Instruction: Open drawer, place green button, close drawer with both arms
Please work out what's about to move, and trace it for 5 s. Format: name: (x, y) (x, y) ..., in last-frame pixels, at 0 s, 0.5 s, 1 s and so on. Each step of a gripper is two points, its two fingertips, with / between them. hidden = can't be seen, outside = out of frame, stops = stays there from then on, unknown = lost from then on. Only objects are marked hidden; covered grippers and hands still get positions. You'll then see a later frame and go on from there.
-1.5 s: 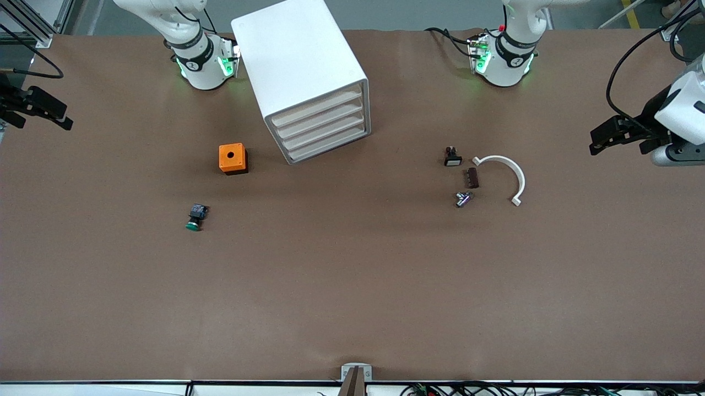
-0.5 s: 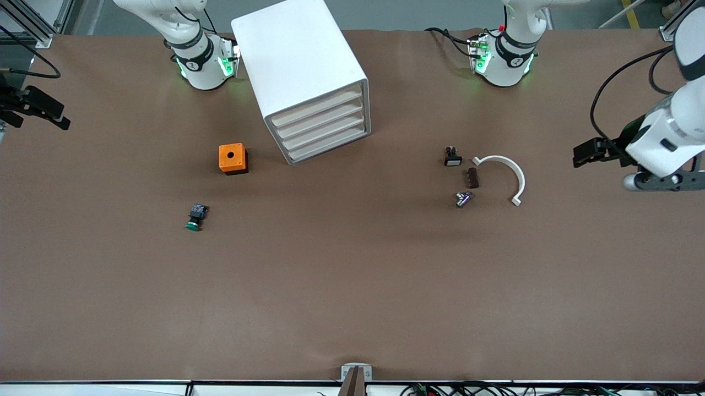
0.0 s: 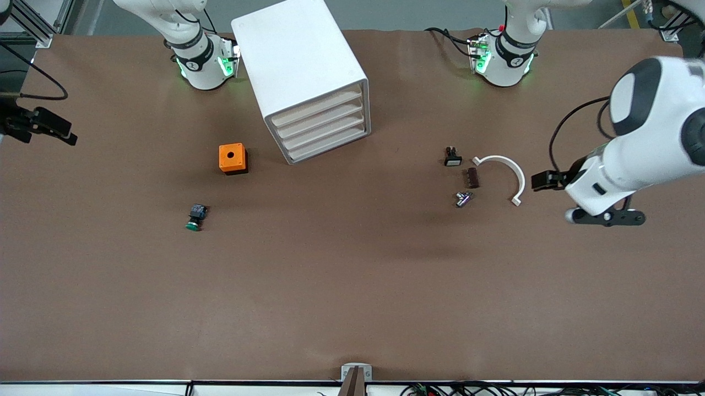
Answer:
robot's left gripper: (537, 187)/(576, 188) (497, 201)/(531, 198) (450, 202)/(478, 187) (417, 200)/(439, 177) (393, 185)/(410, 158) (380, 183)/(391, 155) (371, 176)/(378, 150) (362, 158)/(366, 134) (358, 147)/(360, 126) (353, 138)/(354, 119) (350, 129)/(351, 117)
robot's right gripper: (31, 139)/(73, 141) (32, 159)/(73, 163) (47, 178)/(83, 183) (106, 201)/(136, 207) (142, 207)/(169, 214) (165, 211)/(190, 218) (178, 212)/(202, 219) (179, 211)/(203, 219) (184, 212)/(202, 218) (195, 214)/(204, 217) (189, 205)/(199, 210)

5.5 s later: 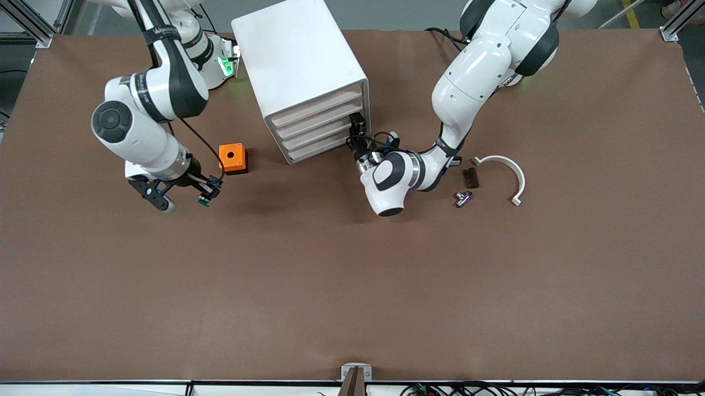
green push button: (208, 192) (229, 183) (250, 174) (271, 168) (289, 163) (312, 157) (332, 157) (337, 154) (339, 152) (348, 155) (351, 152)
white cabinet drawer: (313, 110) (314, 112) (315, 113) (318, 121) (326, 137) (333, 151) stops
robot's left gripper: (348, 118)/(349, 108) (349, 111)/(349, 107) (349, 113)/(349, 111) (354, 132)/(354, 129) (361, 152)/(361, 149) (370, 164)/(370, 161) (371, 177)/(371, 165) (368, 193)/(373, 169) (374, 209)/(386, 182) (371, 223)/(387, 197) (378, 233)/(399, 210)
robot's right gripper: (206, 186)/(216, 193) (237, 173)/(245, 182) (255, 164)/(263, 174) (269, 163)/(276, 174) (288, 156)/(294, 166) (313, 150)/(318, 160) (332, 148)/(337, 159) (336, 146)/(341, 156) (338, 144)/(343, 154) (347, 146)/(351, 157) (350, 143)/(354, 154)

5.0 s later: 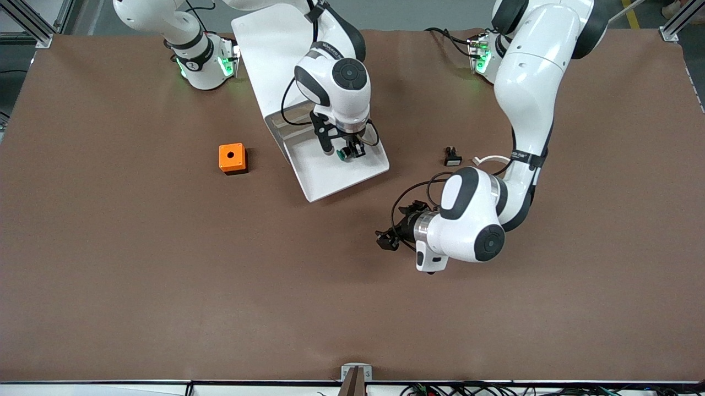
robot's left gripper: (378, 233)/(399, 211) (377, 242)/(401, 222) (384, 252)/(411, 235) (392, 254)/(419, 238) (389, 251)/(417, 236) (389, 252)/(416, 235) (385, 246)/(411, 229) (363, 229)/(391, 216) (350, 217)/(378, 206) (341, 206)/(369, 196) (334, 194)/(361, 185)
robot's right gripper: (350, 143)/(354, 154) (349, 144)/(354, 155) (351, 147)/(356, 158) (350, 140)/(360, 165) (314, 153)/(335, 178) (234, 177)/(267, 193) (108, 177)/(149, 182) (37, 161)/(79, 161) (29, 151)/(71, 152) (32, 150)/(74, 151) (33, 147)/(74, 148)

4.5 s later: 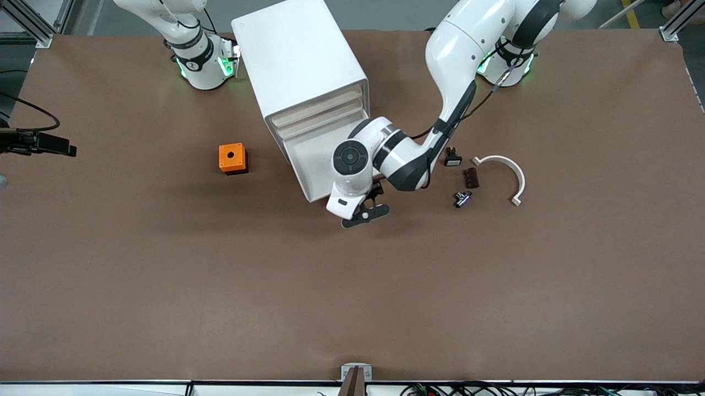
white cabinet drawer: (334, 152) (330, 145) (327, 138) (321, 128) (315, 115) (313, 110) stops
robot's left gripper: (342, 207)/(370, 197) (334, 195)/(361, 186) (325, 183)/(351, 174) (319, 175)/(345, 164) (313, 158)/(338, 148) (312, 152)/(336, 142) (310, 150)/(335, 140) (309, 149)/(333, 138) (308, 148)/(333, 138) (306, 152)/(331, 141) (308, 169)/(335, 156)
robot's right gripper: (32, 150)/(74, 151) (33, 147)/(74, 149) (30, 144)/(70, 146) (23, 152)/(64, 154) (20, 132)/(62, 134) (15, 117)/(59, 119) (30, 114)/(71, 115) (27, 101)/(68, 103) (24, 99)/(66, 100) (12, 101)/(57, 102) (13, 102)/(57, 103)

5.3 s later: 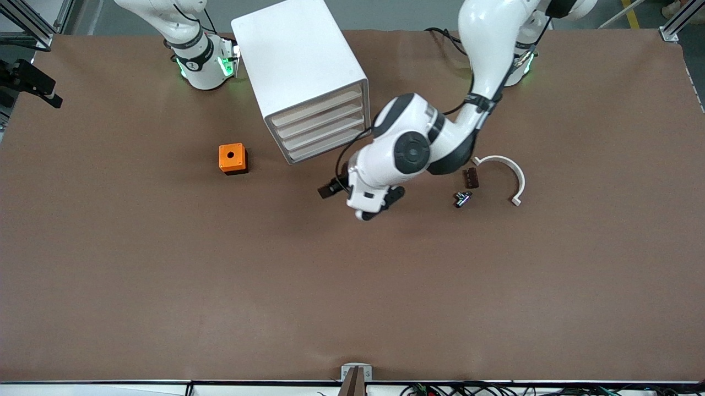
robot's left gripper: (324, 190)/(350, 173) (368, 219)/(390, 196) (398, 233)/(420, 209) (414, 239)/(438, 216) (458, 209)/(492, 200) (519, 193)/(555, 190) (547, 171)/(584, 170) (565, 160)/(604, 158) (588, 158)/(629, 155) (612, 149)/(657, 146) (612, 148)/(659, 144)
robot's right gripper: (14, 104)/(59, 105) (7, 95)/(52, 96) (1, 86)/(47, 88) outside/(43, 91) outside/(39, 93) outside/(42, 94) (1, 91)/(48, 93) (8, 91)/(54, 93) (11, 91)/(56, 92) stops

